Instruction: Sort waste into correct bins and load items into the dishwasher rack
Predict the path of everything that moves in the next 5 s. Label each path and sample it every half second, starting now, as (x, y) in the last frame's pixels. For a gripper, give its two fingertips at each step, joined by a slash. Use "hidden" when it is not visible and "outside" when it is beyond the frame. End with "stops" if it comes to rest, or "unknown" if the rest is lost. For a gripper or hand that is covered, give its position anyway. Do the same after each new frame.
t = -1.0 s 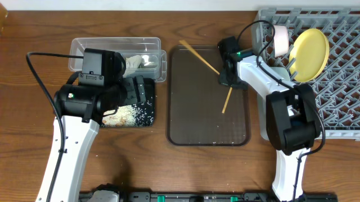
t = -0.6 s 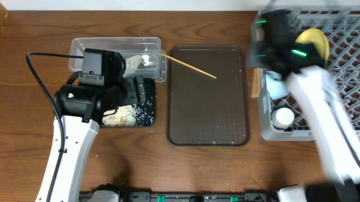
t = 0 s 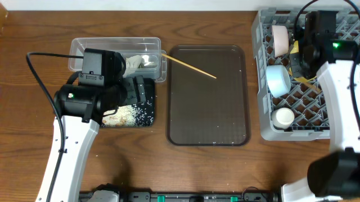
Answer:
wooden chopstick: (189, 66) (189, 66) (189, 66) (189, 66) (189, 67) (201, 69) (259, 74) (296, 84) (298, 95) (292, 98) (292, 98)
robot's right gripper: (306, 65)/(309, 65) (283, 60)/(300, 57) (201, 48)/(216, 38) (187, 64)/(197, 55) (186, 70)/(189, 67) (191, 72)/(191, 72) (242, 55)/(242, 55) (297, 90)/(297, 90) (290, 83)/(315, 82) (299, 69)/(340, 68) (344, 88)/outside

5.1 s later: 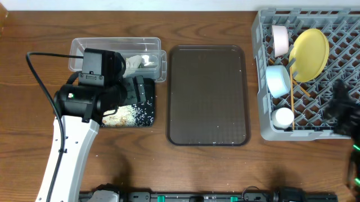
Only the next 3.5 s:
robot's left gripper: (118, 95)/(144, 88) (118, 95)/(144, 88) (118, 95)/(144, 88) (118, 95)/(144, 88) (104, 82)/(132, 79) (102, 111)/(129, 110) (105, 115)/(131, 115) (105, 115)/(131, 115)
robot's right gripper: (339, 79)/outside (272, 106)/(306, 106) (261, 116)/(292, 114) stops

